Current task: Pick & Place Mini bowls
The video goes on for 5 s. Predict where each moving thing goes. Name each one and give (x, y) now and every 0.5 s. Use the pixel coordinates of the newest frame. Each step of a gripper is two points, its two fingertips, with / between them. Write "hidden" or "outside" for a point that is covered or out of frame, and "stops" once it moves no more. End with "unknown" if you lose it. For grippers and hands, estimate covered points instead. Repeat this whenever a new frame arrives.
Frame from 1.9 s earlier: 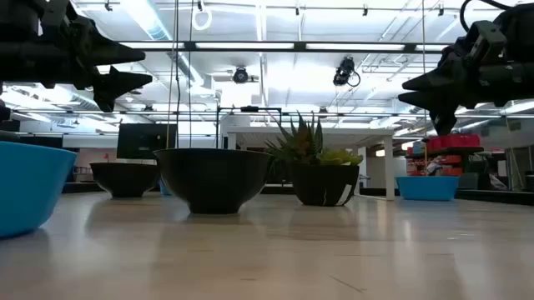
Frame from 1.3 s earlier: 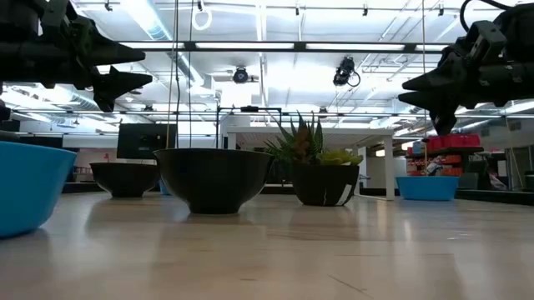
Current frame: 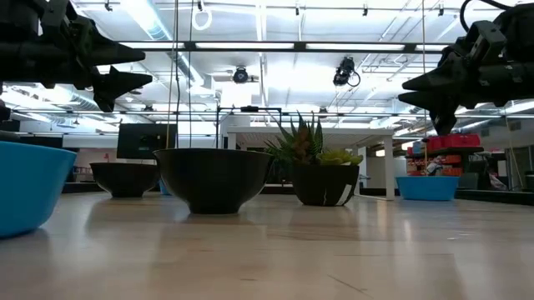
robot's right gripper: (405, 87)/(401, 98) (405, 87)/(401, 98) (402, 78)/(399, 92) (408, 32)/(407, 53) (422, 18)/(423, 37) (436, 16)/(435, 35) (435, 45)/(445, 59) (428, 54)/(446, 64) (420, 67)/(435, 75) (418, 79)/(435, 84) (418, 88)/(438, 91)

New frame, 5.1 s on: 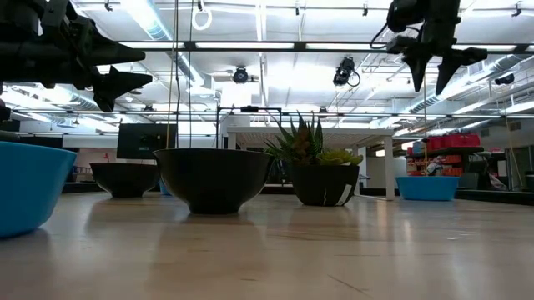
small blue bowl: (427, 188) (427, 188) (427, 188) (427, 188) (428, 188) (429, 188) (430, 188) (432, 188) (432, 183) (429, 154) (426, 125)
robot's right gripper: (418, 92)/(437, 95) (422, 106)/(443, 107) (442, 115)/(464, 113) (446, 140)/(470, 137) (443, 168)/(468, 167) (453, 186)/(479, 185) (455, 186)/(474, 185) (463, 185)/(465, 185) (465, 180)/(466, 180) (468, 151)/(468, 151) (467, 114)/(467, 114)

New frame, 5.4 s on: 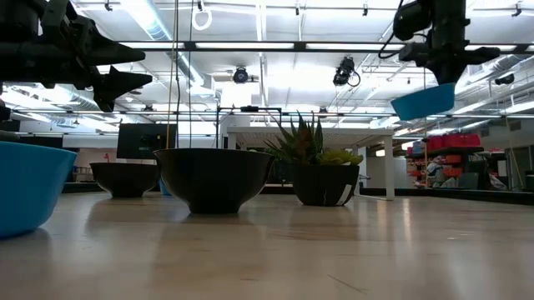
small blue bowl: (424, 103) (423, 102) (423, 102) (401, 96) (367, 96) (340, 93) (340, 109) (337, 122) (334, 122) stops
robot's right gripper: (447, 96)/(447, 96) (443, 93)/(443, 93) (442, 95)/(442, 95) (422, 93)/(423, 93) (386, 94)/(386, 94) (358, 93)/(359, 93) (359, 107)/(359, 107) (355, 121)/(356, 121) (350, 121)/(353, 122) (341, 114)/(353, 118) (335, 87)/(348, 93)

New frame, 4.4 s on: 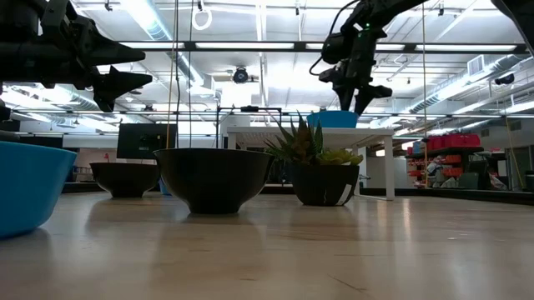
robot's right gripper: (344, 118)/(354, 120) (338, 94)/(351, 100) (323, 56)/(333, 64) (316, 23)/(323, 35) (347, 23)/(354, 44) (422, 6)/(432, 38) outside outside outside outside outside

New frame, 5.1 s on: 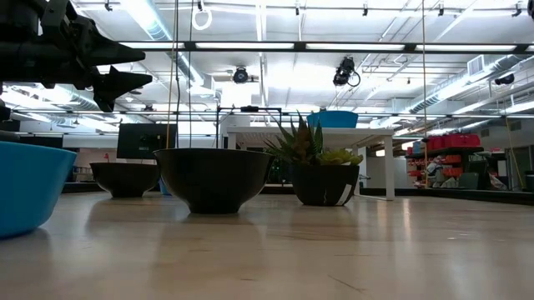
black bowl: hidden hidden hidden hidden hidden hidden hidden (430, 3) (348, 31) (270, 32) (262, 27)
robot's left gripper: (152, 78)/(145, 57) (152, 78)/(145, 57) (152, 78)/(145, 57) (152, 78)/(145, 57) (152, 78)/(145, 57) (152, 78)/(145, 57) (152, 78)/(145, 57) (152, 78)/(145, 57) (152, 80)/(147, 54) (147, 76)/(141, 42) (142, 34)/(141, 7)
robot's right gripper: outside outside outside outside outside outside outside outside (395, 42)/(395, 42) (310, 45)/(311, 45) (272, 33)/(272, 33)

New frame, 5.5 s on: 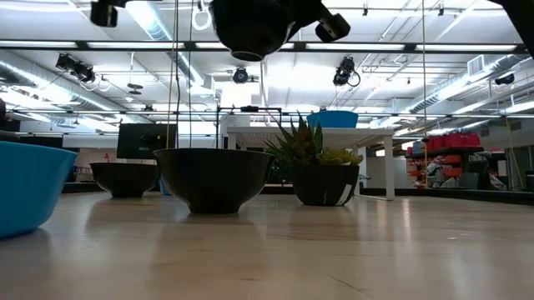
black bowl: (253, 22) (258, 16) (260, 12) (261, 11) (258, 9) (255, 7) (253, 7) (250, 6) (246, 4) (234, 10) (223, 22)
robot's left gripper: (167, 0)/outside (202, 3)/outside (216, 29)/(231, 3) (226, 26)/(235, 12) (230, 27)/(236, 19) (231, 24)/(232, 23) (233, 28)/(234, 27) (233, 30)/(234, 29) (231, 18)/(231, 16) (214, 45)/(215, 44) (194, 53)/(195, 52)
robot's right gripper: (286, 39)/(286, 39) (292, 35)/(292, 35) (294, 31)/(294, 31) (296, 28)/(296, 28) (299, 26)/(300, 27) (281, 20)/(289, 32) (270, 32)/(280, 44) (261, 35)/(269, 46) (255, 36)/(261, 46) (277, 35)/(283, 44) (339, 11)/(347, 21)

